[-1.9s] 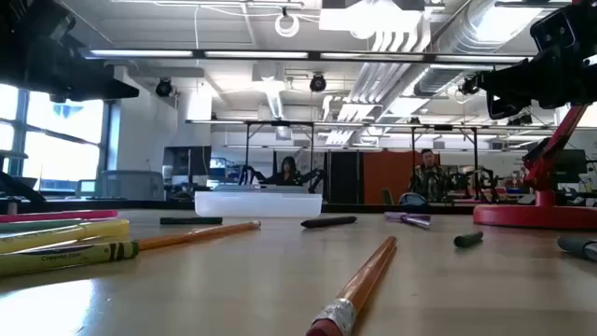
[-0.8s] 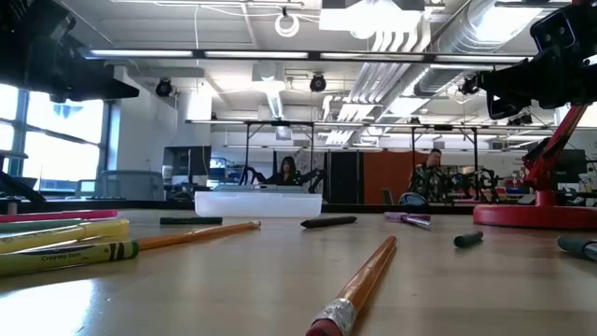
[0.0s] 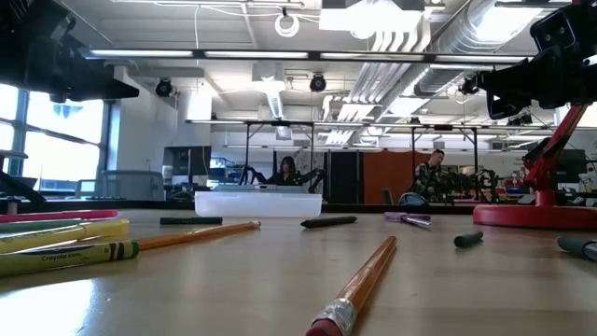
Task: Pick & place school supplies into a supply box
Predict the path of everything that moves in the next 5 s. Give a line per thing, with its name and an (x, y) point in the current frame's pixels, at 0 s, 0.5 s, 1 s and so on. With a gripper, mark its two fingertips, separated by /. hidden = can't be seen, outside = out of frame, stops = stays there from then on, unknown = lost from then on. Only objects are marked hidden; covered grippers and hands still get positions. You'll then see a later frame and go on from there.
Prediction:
robot's left gripper: (138, 91)/(138, 91) (138, 91)/(138, 91) (138, 91)/(138, 91) (138, 91)/(138, 91) (140, 74)/(140, 74) (139, 73)/(139, 74) (139, 73)/(139, 74) (131, 49)/(130, 50) outside (129, 51)/(128, 50) (137, 94)/(135, 87)

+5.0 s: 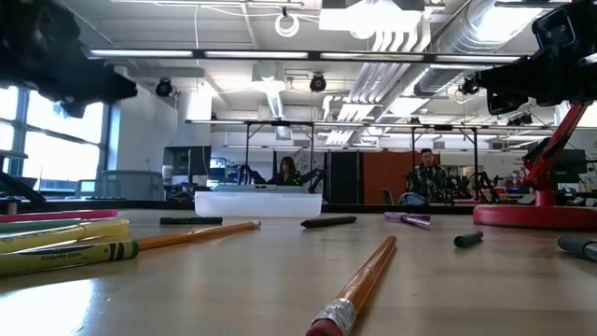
pink marker: (56, 216) (56, 216) (56, 216) (54, 216) (49, 216) (49, 216) (47, 216) (78, 193) (189, 126) (251, 158) (257, 196)
robot's left gripper: (137, 94)/(135, 87) (142, 94)/(143, 85) (145, 111)/(149, 102) (112, 202)/(121, 201) (115, 177)/(124, 176) (85, 196)/(97, 197) (80, 214)/(93, 216) (100, 210)/(103, 210) (231, 109)/(233, 109) (279, 154)/(282, 154) (277, 192)/(279, 192)
robot's right gripper: (477, 80)/(477, 80) (477, 79)/(476, 79) (477, 78)/(477, 78) (475, 59)/(475, 59) (475, 57)/(475, 57) (475, 57)/(475, 57) (475, 57)/(475, 57) (475, 57)/(475, 57) (475, 55)/(475, 55) (475, 55)/(475, 55) (469, 59)/(469, 59)

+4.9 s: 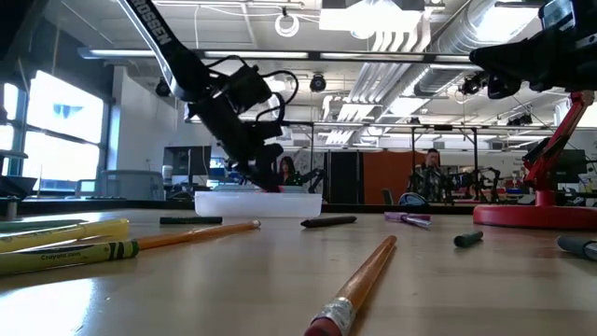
dark brown crayon: (329, 222) (329, 222) (329, 222) (329, 222) (329, 222) (329, 222) (331, 222) (314, 194) (287, 153) (268, 154) (260, 194)
robot's left gripper: (276, 192)/(278, 192) (275, 189)/(281, 190) (285, 99)/(290, 96) (251, 68)/(255, 63) (243, 69)/(246, 65) (243, 69)/(246, 65) (243, 70)/(246, 65) (241, 61)/(244, 54) (223, 42)/(225, 34) stops
robot's right gripper: (471, 58)/(471, 58) (466, 58)/(466, 58) (443, 36)/(443, 36) (340, 82)/(340, 82) (306, 132)/(305, 131) (315, 199)/(310, 193) (320, 239)/(313, 233) (305, 236)/(305, 235) (229, 106)/(229, 105) (240, 153)/(240, 152) (242, 197)/(242, 195)

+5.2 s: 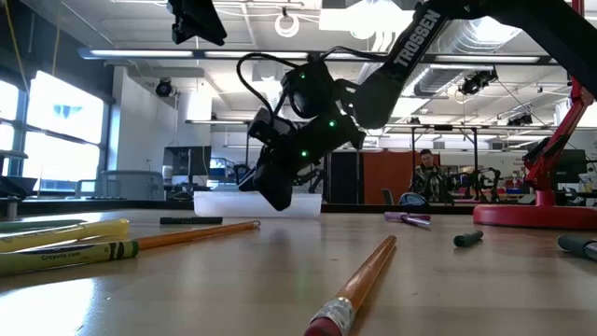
dark green crayon: (191, 220) (191, 220) (193, 220) (194, 220) (202, 217) (233, 207) (265, 196) hidden hidden hidden hidden
robot's left gripper: (222, 46)/(224, 38) (218, 48)/(220, 40) (218, 47)/(220, 39) (218, 47)/(220, 39) (218, 47)/(220, 39) (218, 47)/(220, 40) (216, 49)/(218, 41) stops
robot's right gripper: (238, 190)/(240, 186) (189, 166)/(189, 164) (197, 217)/(198, 214) (210, 225)/(210, 222) (213, 231)/(214, 231) (218, 170)/(218, 170) (277, 191)/(277, 191) (280, 192)/(280, 188) (332, 84)/(328, 82) outside outside

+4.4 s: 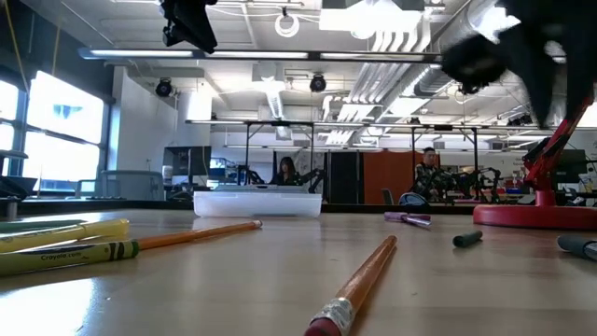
dark green crayon: (468, 239) (468, 239) (468, 239) (468, 239) (439, 235) (421, 230) (410, 228) (402, 226) stops
thin grey pen: hidden hidden hidden hidden (421, 147) (270, 159) hidden hidden hidden hidden hidden
black ballpoint pen: (586, 249) (586, 249) (586, 249) (586, 249) (528, 254) stops
robot's left gripper: (212, 53)/(214, 46) (212, 53)/(216, 46) (215, 53)/(219, 45) (214, 54)/(218, 47) (214, 54)/(218, 47) (213, 54)/(217, 48) (198, 62)/(200, 56) (197, 62)/(200, 57) (197, 62)/(200, 56) (197, 61)/(200, 55) (202, 59)/(206, 52)
robot's right gripper: (573, 122)/(558, 125) outside outside outside (360, 111)/(360, 111) (218, 136)/(218, 136) (214, 189)/(214, 188) (223, 157)/(224, 149) (311, 89)/(309, 88) (376, 111)/(372, 109) (396, 181)/(392, 178)

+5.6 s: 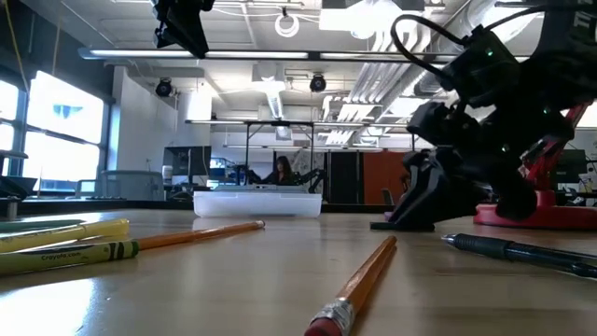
dark green crayon: (402, 226) (353, 189) (263, 146) (264, 195) hidden hidden hidden hidden hidden hidden hidden
green marker: (35, 226) (35, 226) (35, 226) (35, 226) (35, 226) (35, 226) (37, 225) (52, 224) (83, 222) (91, 222) (104, 176)
robot's left gripper: (203, 59)/(206, 52) (203, 59)/(206, 52) (204, 58)/(208, 52) (202, 59)/(205, 53) (124, 86)/(130, 80) outside (12, 223)/(21, 222) (82, 226)/(82, 226) (124, 231)/(134, 232) (141, 231)/(143, 231) (189, 161)/(191, 161)
robot's right gripper: (397, 234)/(392, 230) (331, 192)/(331, 191) (251, 145)/(251, 145) (250, 195)/(251, 193) (240, 176)/(242, 172) (235, 157)/(238, 153) (234, 156)/(237, 152) (234, 155)/(237, 151) (232, 154)/(235, 151) (225, 148)/(229, 144) (231, 90)/(235, 86)

